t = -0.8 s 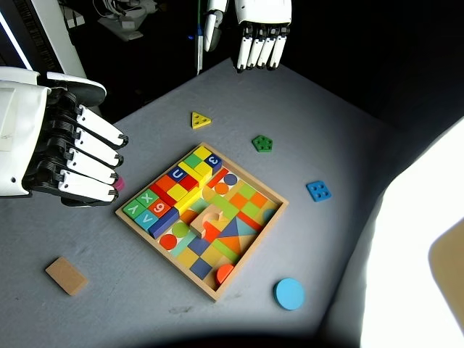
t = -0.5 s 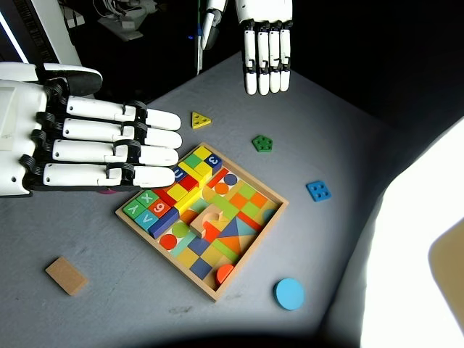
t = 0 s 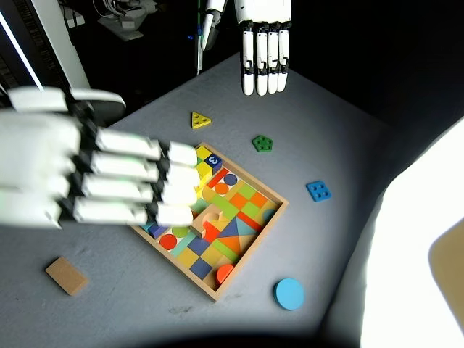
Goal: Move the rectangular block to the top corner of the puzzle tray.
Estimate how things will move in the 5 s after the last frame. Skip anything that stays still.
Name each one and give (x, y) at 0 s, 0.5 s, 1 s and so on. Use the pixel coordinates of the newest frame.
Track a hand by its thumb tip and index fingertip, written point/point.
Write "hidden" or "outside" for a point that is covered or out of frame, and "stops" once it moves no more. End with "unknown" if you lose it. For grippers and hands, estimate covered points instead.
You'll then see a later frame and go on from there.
wooden block with arch cutout: (207, 221) (207, 221) (207, 221) (207, 221) (207, 221) hidden hidden hidden hidden (207, 227) (211, 243)
left robot hand: (124, 107)/(196, 156) (150, 152)/(185, 201) (161, 159)/(192, 204) (172, 166)/(199, 208) (181, 171)/(207, 210) (181, 171)/(209, 206) (182, 171)/(209, 206) (182, 172)/(210, 207) (181, 173)/(210, 207) (182, 179)/(211, 216) (185, 195)/(214, 235)

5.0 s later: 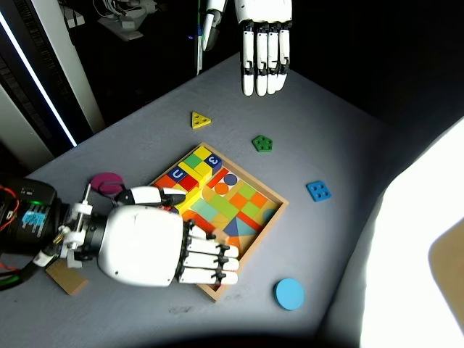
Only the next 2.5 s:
wooden block with arch cutout: (212, 245) (213, 257) (216, 263) (220, 269) (220, 269) hidden
left robot hand: (186, 196)/(214, 237) (188, 209)/(216, 251) (192, 214)/(220, 258) (197, 219)/(223, 264) (201, 219)/(228, 266) (210, 204)/(240, 257)

